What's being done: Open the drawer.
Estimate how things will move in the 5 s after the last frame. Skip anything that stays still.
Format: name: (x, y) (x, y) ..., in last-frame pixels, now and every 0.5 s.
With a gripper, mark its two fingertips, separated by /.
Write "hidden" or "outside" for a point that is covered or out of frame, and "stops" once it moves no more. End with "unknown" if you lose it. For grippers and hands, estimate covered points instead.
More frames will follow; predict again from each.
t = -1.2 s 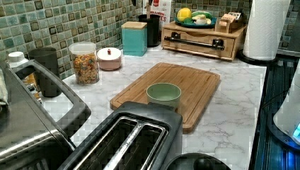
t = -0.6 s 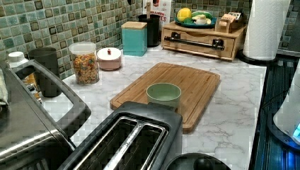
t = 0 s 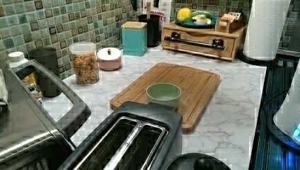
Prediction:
black robot gripper: (135, 10)/(156, 7) (148, 17)/(164, 16) (165, 28)/(178, 22) (175, 27)/(186, 21) (186, 27)/(195, 20) (186, 38)/(195, 29) (188, 45)/(196, 36) (187, 49)/(195, 40) (187, 54)/(195, 46) (183, 56)/(192, 47) (179, 58)/(190, 49)

